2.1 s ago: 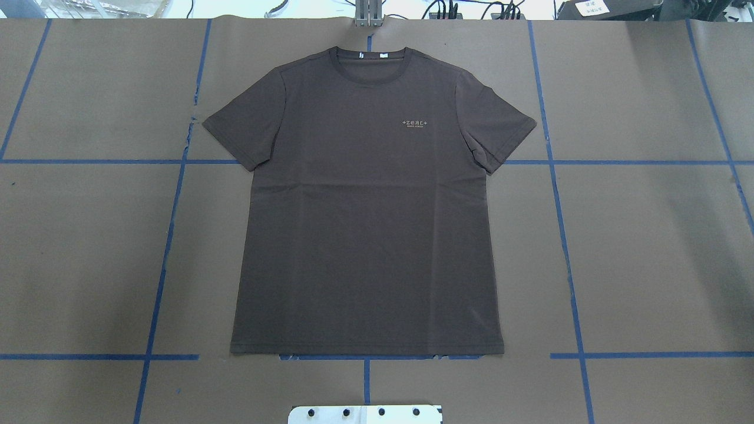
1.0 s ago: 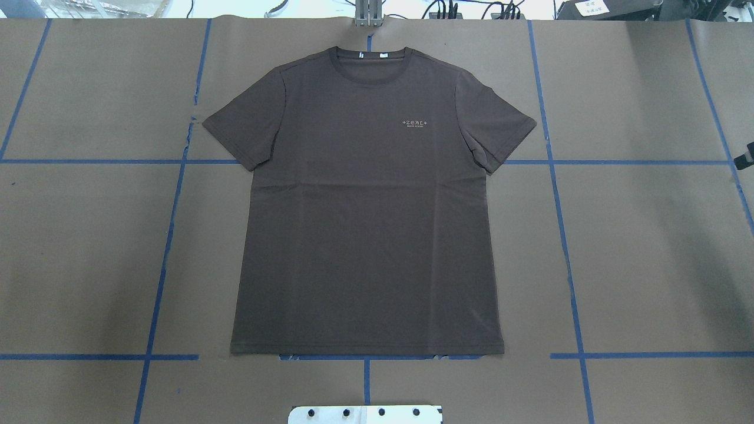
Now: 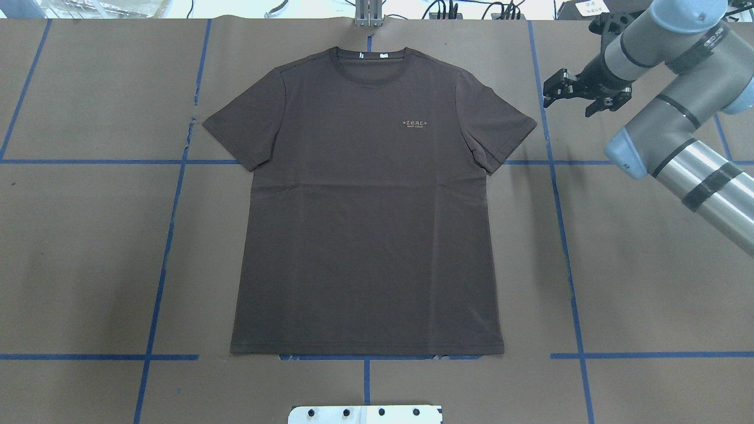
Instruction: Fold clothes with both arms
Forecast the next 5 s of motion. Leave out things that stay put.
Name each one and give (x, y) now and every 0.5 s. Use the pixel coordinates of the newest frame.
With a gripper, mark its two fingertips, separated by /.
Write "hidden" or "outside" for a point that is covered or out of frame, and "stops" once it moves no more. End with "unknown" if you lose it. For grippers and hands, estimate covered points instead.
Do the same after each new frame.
robot's left gripper: outside outside outside outside outside outside outside outside outside (121, 125)/(160, 122) (178, 120)/(213, 117)
robot's right gripper: (545, 105)/(583, 113) (517, 114)/(550, 124) (517, 118)/(541, 125) (520, 119)/(540, 125) (527, 121)/(530, 122) (480, 108)/(480, 108) (438, 106)/(439, 106) (415, 110)/(421, 112) (405, 112)/(439, 126) (441, 129)/(478, 146) (467, 147)/(505, 164)

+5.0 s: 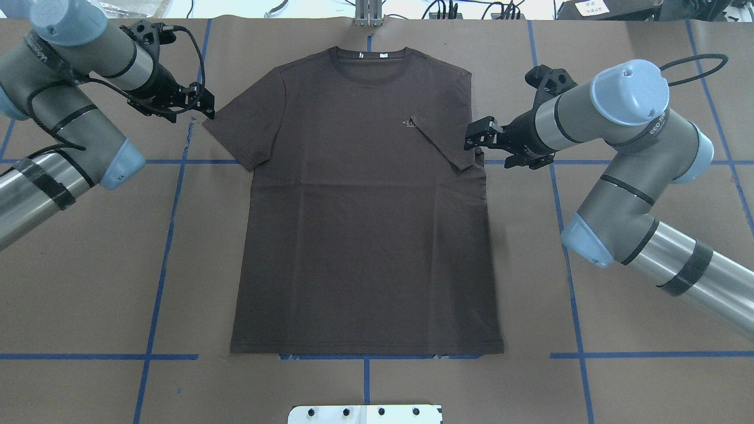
robot's left gripper: (175, 121)/(212, 118) (194, 123)/(225, 121) (197, 125)/(222, 124) (206, 125)/(214, 124) (226, 112)/(227, 112) (274, 113)/(274, 113) (290, 109)/(290, 109) (296, 109)/(297, 108) (273, 131)/(305, 124) (269, 201)/(304, 190) (234, 251)/(273, 240)
robot's right gripper: (466, 146)/(503, 163) (470, 150)/(507, 166) (470, 149)/(507, 165) (470, 149)/(508, 165) (471, 149)/(508, 165) (472, 149)/(509, 165) (475, 151)/(512, 167) (476, 152)/(513, 168) (468, 156)/(505, 174) (434, 229)/(472, 251) (466, 316)/(503, 336)

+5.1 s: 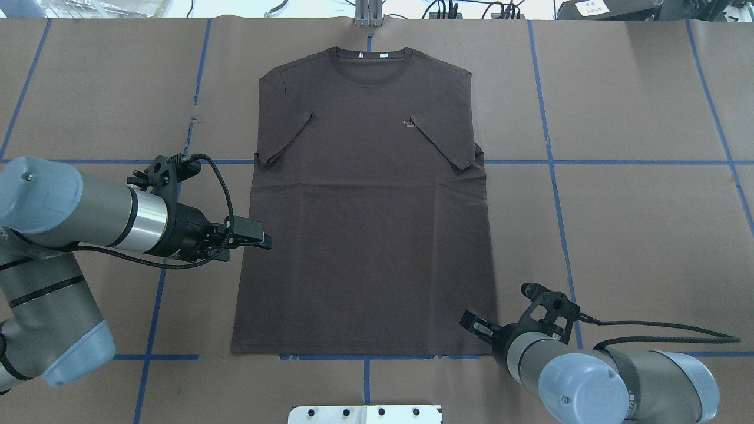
robot's left gripper: (232, 255)/(271, 243) (235, 261)/(274, 250) (236, 261)/(275, 250) (236, 262)/(275, 251) (239, 270)/(278, 255) (245, 303)/(286, 285) (225, 328)/(264, 311) (228, 338)/(260, 324) (226, 341)/(256, 328) (224, 345)/(251, 333) (233, 347)/(245, 342)
robot's right gripper: (471, 320)/(508, 340) (482, 329)/(514, 351) (485, 338)/(510, 355) (495, 345)/(506, 352) (500, 349)/(500, 350) stops

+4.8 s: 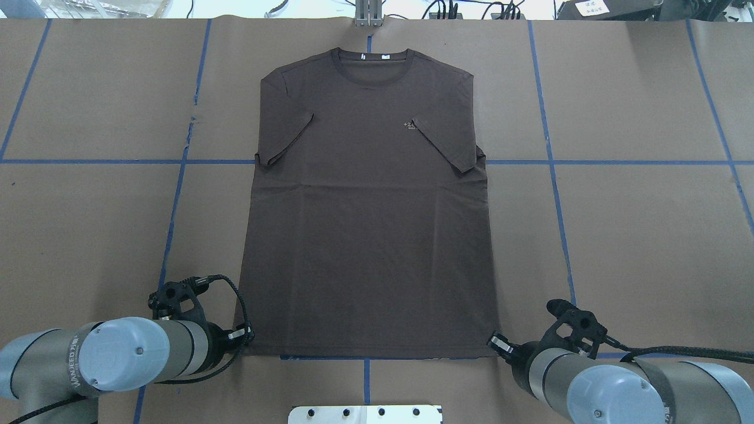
dark brown T-shirt: (369, 213) (369, 213) (365, 225) (362, 238) (360, 215) (360, 184) (359, 163) (356, 155) (355, 153) stops
robot's left gripper: (229, 347)/(248, 339) (240, 346)/(241, 345) (241, 367)/(242, 367) (233, 390)/(235, 390) (259, 287)/(260, 287) (261, 177)/(262, 177) (245, 111)/(246, 111) (245, 101)/(246, 101) (240, 95)/(241, 95) (235, 94)/(238, 94) (225, 99)/(252, 93)
robot's right gripper: (503, 350)/(504, 351) (503, 350)/(504, 351) (510, 359)/(511, 359) (513, 359)/(514, 360) (474, 266)/(474, 267) (468, 158)/(469, 159) (465, 112)/(466, 113) (466, 99)/(467, 99) (466, 87)/(466, 87) (461, 90)/(462, 90) (445, 83)/(466, 100)

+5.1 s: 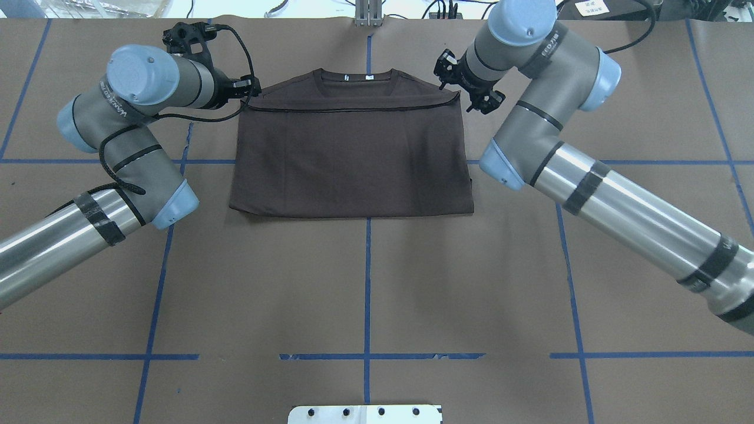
dark brown T-shirt: (352, 150) (352, 150) (352, 150) (352, 150) (352, 150) (380, 180) (417, 262) (428, 293) stops
robot's left gripper: (227, 99)/(255, 93) (234, 97)/(262, 90) (235, 93)/(263, 87) (236, 92)/(263, 85) (234, 92)/(262, 86) (236, 91)/(265, 84) (258, 98)/(290, 88) (259, 141)/(297, 130) (257, 183)/(297, 170) (265, 232)/(300, 224) (272, 252)/(299, 246)
robot's right gripper: (444, 91)/(468, 110) (448, 154)/(475, 177) (454, 184)/(481, 206) (457, 195)/(482, 215) (468, 206)/(470, 207) (487, 238)/(488, 239) (493, 375)/(495, 376) outside (488, 344)/(533, 376) (514, 271)/(553, 307) (517, 267)/(555, 303)

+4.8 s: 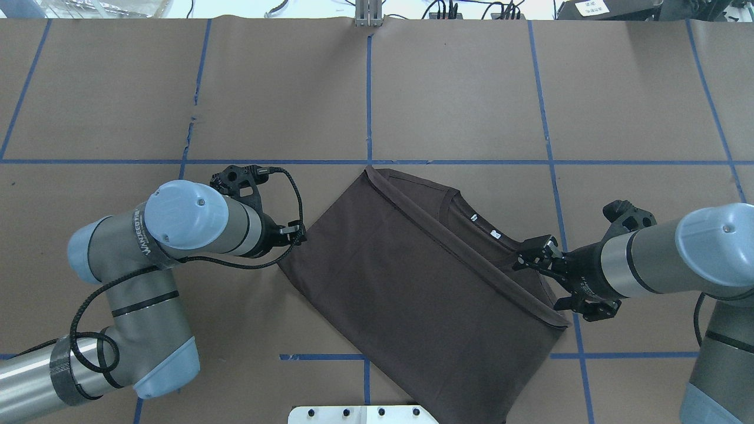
dark brown T-shirt: (426, 293) (426, 293) (419, 293) (410, 292) (392, 266) (369, 228) (358, 208) stops
robot's left gripper: (269, 246)/(299, 240) (278, 254)/(294, 251) (270, 258)/(271, 258) (267, 260)/(268, 260) (266, 206)/(266, 206) (280, 110)/(280, 110) (286, 72)/(308, 66) (260, 94)/(287, 87) (252, 101)/(279, 94) stops
robot's right gripper: (517, 267)/(555, 303) (518, 266)/(556, 302) (517, 266)/(555, 302) (516, 266)/(554, 302) (517, 262)/(555, 298) (519, 255)/(557, 292) (496, 243)/(532, 280) (419, 241)/(455, 274) (393, 271)/(438, 287) (407, 304)/(452, 298) (415, 317)/(459, 306)

